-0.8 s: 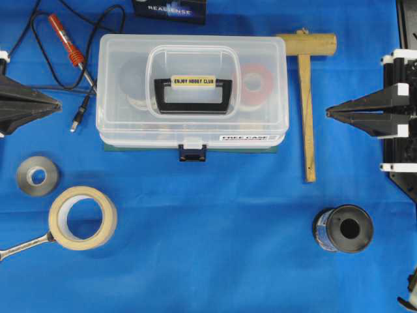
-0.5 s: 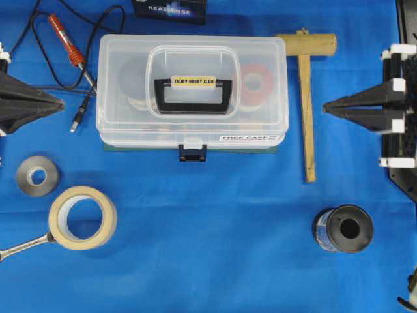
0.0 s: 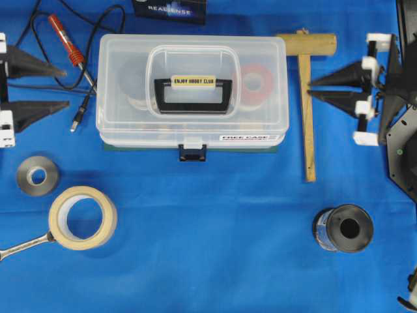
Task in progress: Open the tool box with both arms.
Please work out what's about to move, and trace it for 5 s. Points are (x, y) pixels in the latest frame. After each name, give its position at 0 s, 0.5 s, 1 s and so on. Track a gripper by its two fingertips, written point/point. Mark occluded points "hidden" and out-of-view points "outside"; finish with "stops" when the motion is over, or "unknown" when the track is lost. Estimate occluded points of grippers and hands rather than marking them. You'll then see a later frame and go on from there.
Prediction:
translucent plastic tool box: (192, 91) (192, 91) (192, 91) (192, 91) (193, 90) (194, 86) (193, 81) (193, 77) (194, 73) stops
robot's left gripper: (64, 71)/(68, 108) (68, 62)/(80, 106) (88, 63)/(99, 107) (93, 67)/(104, 110) (93, 64)/(104, 108) (86, 45)/(99, 90) (79, 23)/(97, 70) outside/(96, 42) outside/(99, 14) outside outside
robot's right gripper: (308, 98)/(311, 77) (297, 114)/(308, 72) (285, 112)/(296, 70) (283, 112)/(294, 71) (284, 109)/(295, 67) (288, 98)/(301, 54) (289, 83)/(304, 40) (291, 58)/(310, 16) (295, 28)/outside (295, 4)/outside outside

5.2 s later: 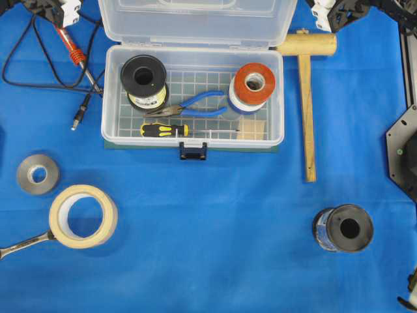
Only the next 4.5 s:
robot's left gripper: outside outside outside outside/(87, 29) (85, 76)/(90, 125) (85, 103)/(82, 153) (55, 110)/(50, 158) (51, 110)/(46, 159) (51, 110)/(46, 159) unknown
robot's right gripper: outside outside outside (308, 35)/outside (297, 121)/(305, 75) (301, 157)/(301, 110) (335, 158)/(336, 112) stops

